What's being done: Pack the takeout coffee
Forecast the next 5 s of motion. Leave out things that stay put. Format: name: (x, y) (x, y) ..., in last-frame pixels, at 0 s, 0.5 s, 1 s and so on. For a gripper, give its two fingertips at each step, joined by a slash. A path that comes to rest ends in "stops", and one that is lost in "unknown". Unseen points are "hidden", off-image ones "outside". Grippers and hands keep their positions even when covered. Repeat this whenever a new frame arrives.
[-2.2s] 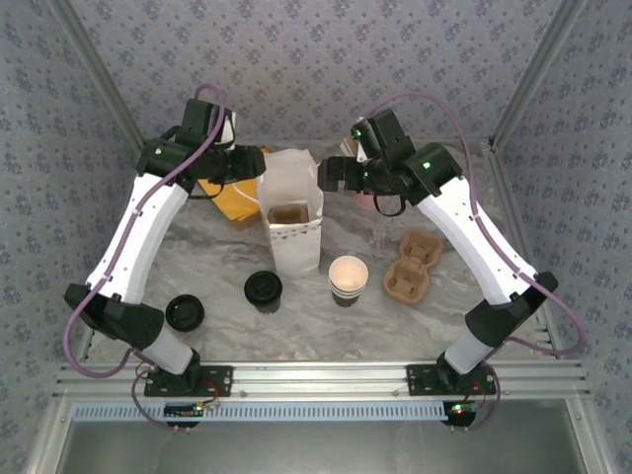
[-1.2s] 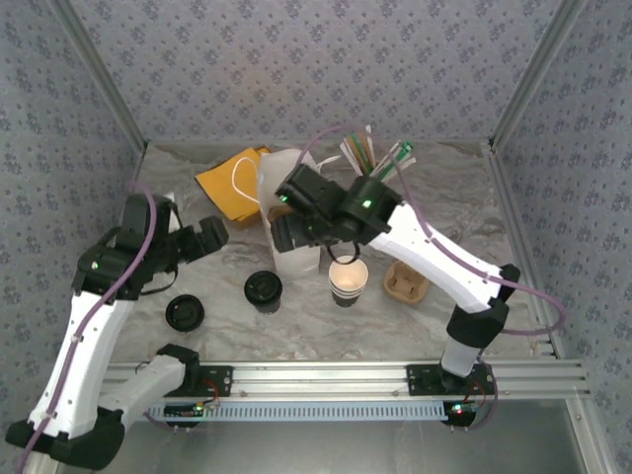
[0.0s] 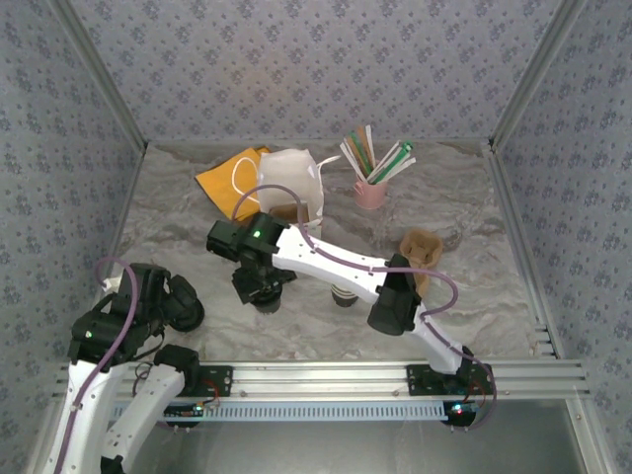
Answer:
robot's left gripper: (149, 319)/(183, 291) (153, 315)/(186, 287) (153, 314)/(187, 287) (155, 314)/(189, 287) (158, 313)/(192, 287) (159, 312)/(193, 286) (160, 312)/(194, 286) (160, 312)/(194, 286) (160, 312)/(194, 286) (161, 312)/(195, 286) (167, 305)/(201, 282)

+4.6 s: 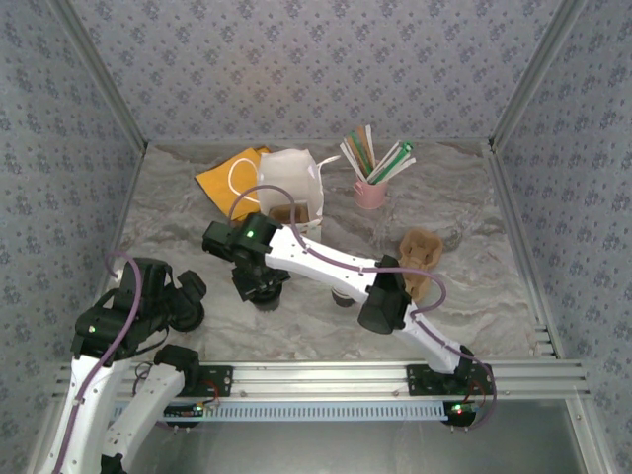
black lidded coffee cup: (265, 289) (273, 290) (278, 292) (283, 283) (288, 255) (295, 230) (301, 210) (296, 203) (292, 201) (292, 208) (295, 213)
robot's left gripper: (162, 311)/(196, 286) (168, 304)/(201, 281) (171, 296)/(205, 275) (184, 284)/(217, 264) (194, 274)/(225, 256) (202, 271)/(233, 253) (208, 269)/(240, 253) (213, 261)/(245, 245) (210, 252)/(243, 236) (221, 264)/(253, 249) (234, 265)/(265, 251)
robot's right gripper: (253, 292)/(276, 281) (261, 293)/(284, 282) (266, 296)/(290, 283) (277, 287)/(303, 274) (282, 261)/(309, 249) (301, 239)/(328, 230) (307, 207)/(334, 203) (299, 192)/(326, 189) (290, 197)/(315, 193) (285, 206)/(310, 201) (286, 210)/(310, 205)

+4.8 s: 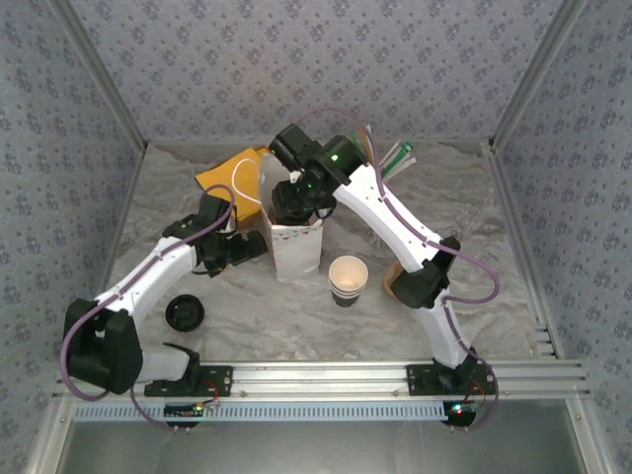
black lidded coffee cup: (292, 212) (300, 213) (308, 214) hidden hidden hidden hidden hidden hidden hidden hidden
white paper bag: (292, 214) (299, 214) (307, 213) (309, 213) (310, 213) (330, 214) (347, 214) (349, 213) stops
robot's left gripper: (230, 266)/(261, 251) (245, 266)/(275, 253) (261, 270)/(290, 257) (247, 267)/(276, 252) (247, 276)/(277, 262) (270, 267)/(300, 256) (281, 264)/(311, 254) (278, 266)/(308, 257) (282, 276)/(313, 267) (283, 275)/(314, 266) (288, 270)/(318, 261)
robot's right gripper: (285, 209)/(309, 204) (292, 210)/(317, 205) (300, 212)/(325, 207) (306, 211)/(330, 205) (309, 215)/(333, 208) (320, 222)/(344, 215) (332, 219)/(357, 213) (337, 219)/(361, 214) stops

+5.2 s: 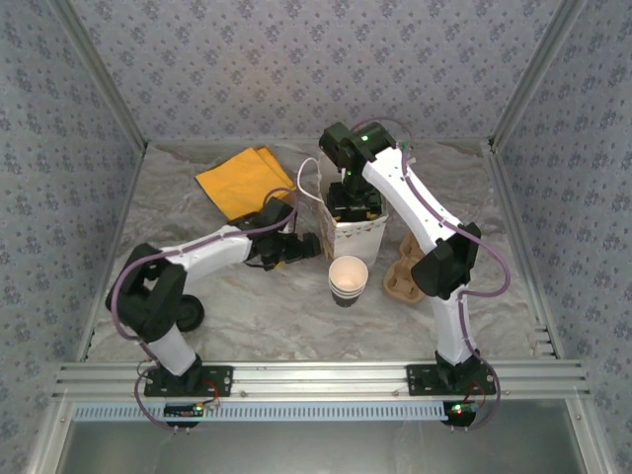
robot's left gripper: (285, 262)/(315, 252) (278, 258)/(308, 248) (273, 256)/(304, 248) (257, 245)/(287, 236) (251, 249)/(282, 239) stops

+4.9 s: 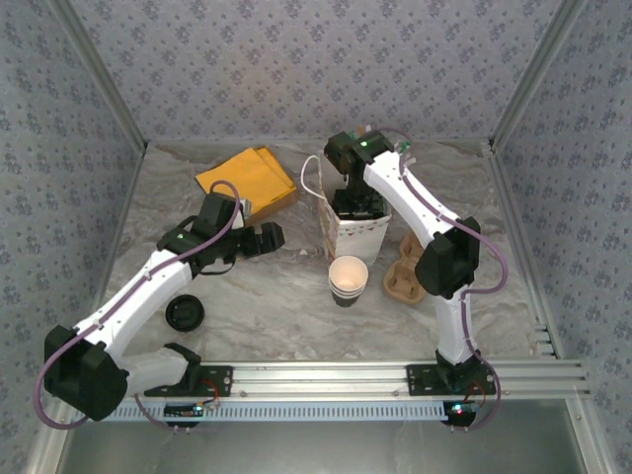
robot's left gripper: (249, 249)/(280, 239) (249, 250)/(280, 240) (249, 251)/(280, 242) (249, 252)/(280, 242) (250, 252)/(281, 242) (250, 253)/(280, 243) (252, 254)/(282, 244) (247, 262)/(276, 252) stops

